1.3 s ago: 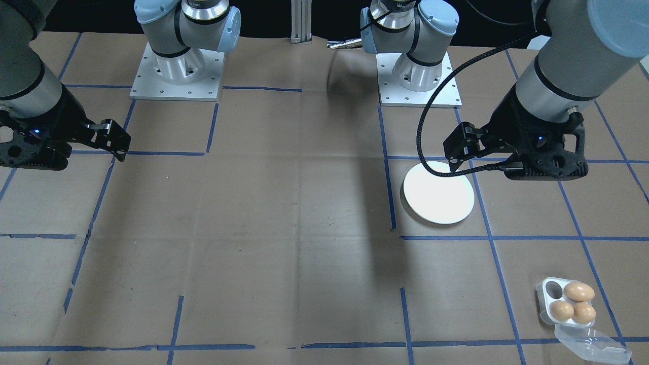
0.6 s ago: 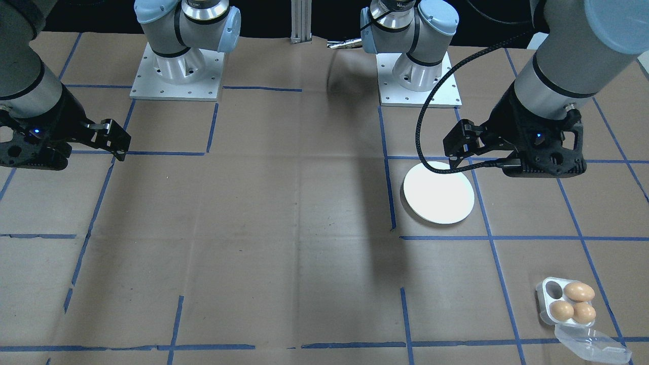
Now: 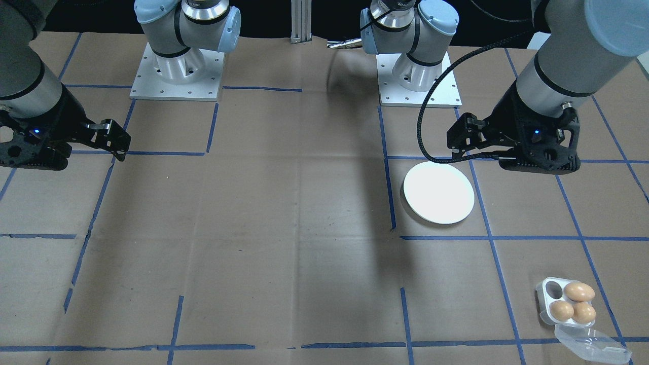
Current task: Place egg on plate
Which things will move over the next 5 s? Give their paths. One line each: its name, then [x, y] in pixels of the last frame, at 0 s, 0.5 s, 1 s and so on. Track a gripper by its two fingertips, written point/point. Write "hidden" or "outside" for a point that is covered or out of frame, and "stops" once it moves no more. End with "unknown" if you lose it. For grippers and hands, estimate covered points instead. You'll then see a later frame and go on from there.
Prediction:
robot's left gripper: [510, 162]/[458, 158] [572, 170]/[522, 167] [627, 214]/[582, 214] [627, 259]/[586, 259] [609, 272]/[572, 272] [603, 283]/[567, 284] [599, 289]/[563, 289] [599, 293]/[563, 294] [599, 296]/[564, 296] [597, 295]/[563, 295] [589, 294]/[565, 294]

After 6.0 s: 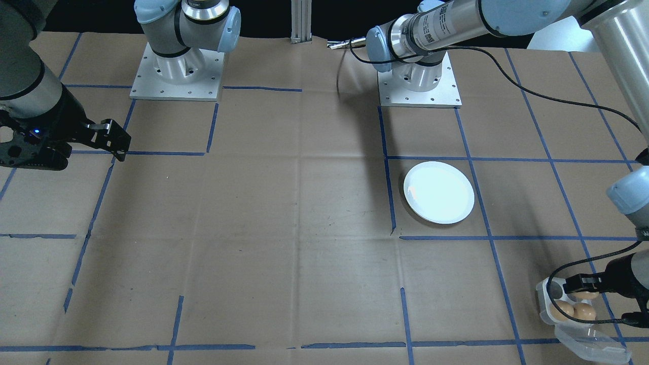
brown egg: [582, 291] [539, 247] [495, 202] [471, 193] [459, 204] [446, 214] stops
robot's left gripper: [585, 290]/[573, 290] [569, 253]/[557, 253] [501, 197]/[491, 199] [460, 183]/[448, 186] [458, 191]/[431, 199] [490, 196]/[458, 200] [569, 223]/[529, 213] [603, 273]/[565, 246] [607, 311]/[577, 277] [599, 324]/[575, 288] [600, 335]/[578, 298]

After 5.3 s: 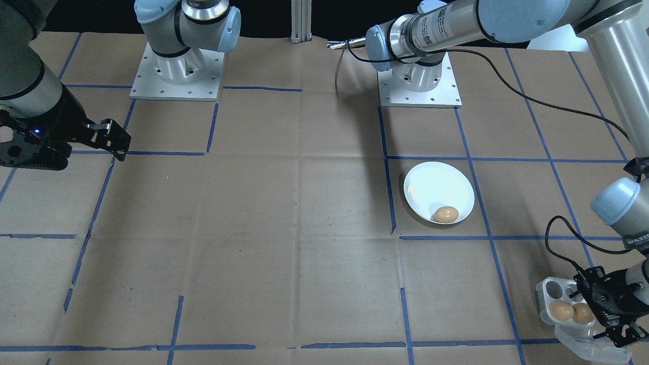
brown egg: [583, 313] [584, 313] [585, 313] [577, 300] [553, 264] [525, 233] [487, 212] [449, 191] [452, 188] [457, 186] [462, 185]
robot's left gripper: [597, 335]/[576, 298] [591, 329]/[576, 303] [584, 320]/[579, 312] [586, 314]/[586, 314] [579, 278]/[578, 278] [513, 227]/[512, 226] [476, 200]/[449, 182] [475, 200]/[444, 184] [525, 225]/[488, 219] [573, 274]/[536, 278] [586, 306]/[552, 314]

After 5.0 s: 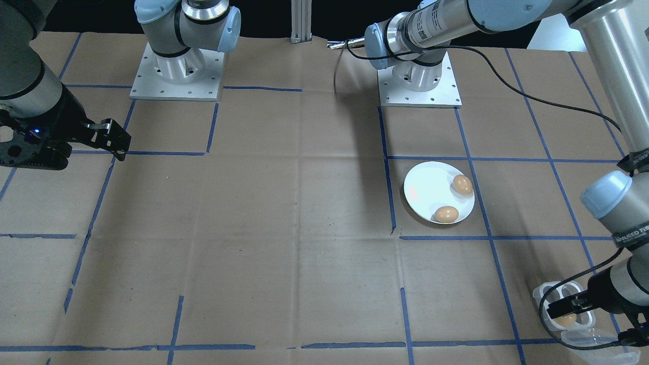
brown egg: [564, 316] [564, 316] [564, 316] [564, 316] [566, 314] [564, 299] [555, 273] [514, 242] [473, 211] [438, 187] [434, 196]
robot's left gripper: [586, 305]/[552, 314] [583, 311]/[552, 319] [582, 311]/[554, 318] [575, 313]/[558, 317] [566, 313]/[564, 314] [567, 305]/[567, 305] [552, 273]/[552, 273] [492, 217]/[492, 217] [443, 183]/[443, 183] [449, 180]/[423, 189] [461, 184]/[434, 193]

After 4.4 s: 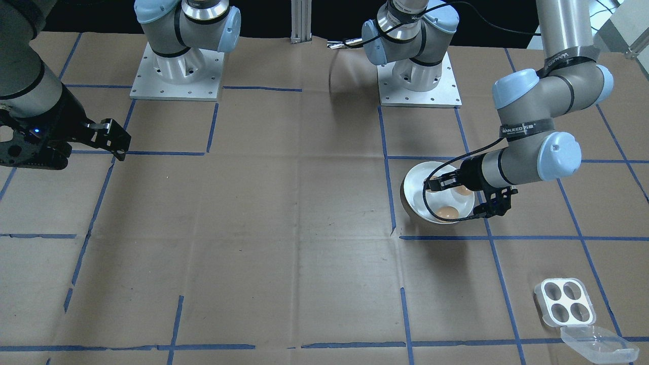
brown egg: [439, 186] [435, 194] [430, 201] [425, 199] [420, 198] stops
robot's left gripper: [446, 180]/[425, 187] [456, 183]/[429, 192] [488, 182]/[456, 189] [481, 174]/[437, 175] [464, 167]/[415, 161] stops

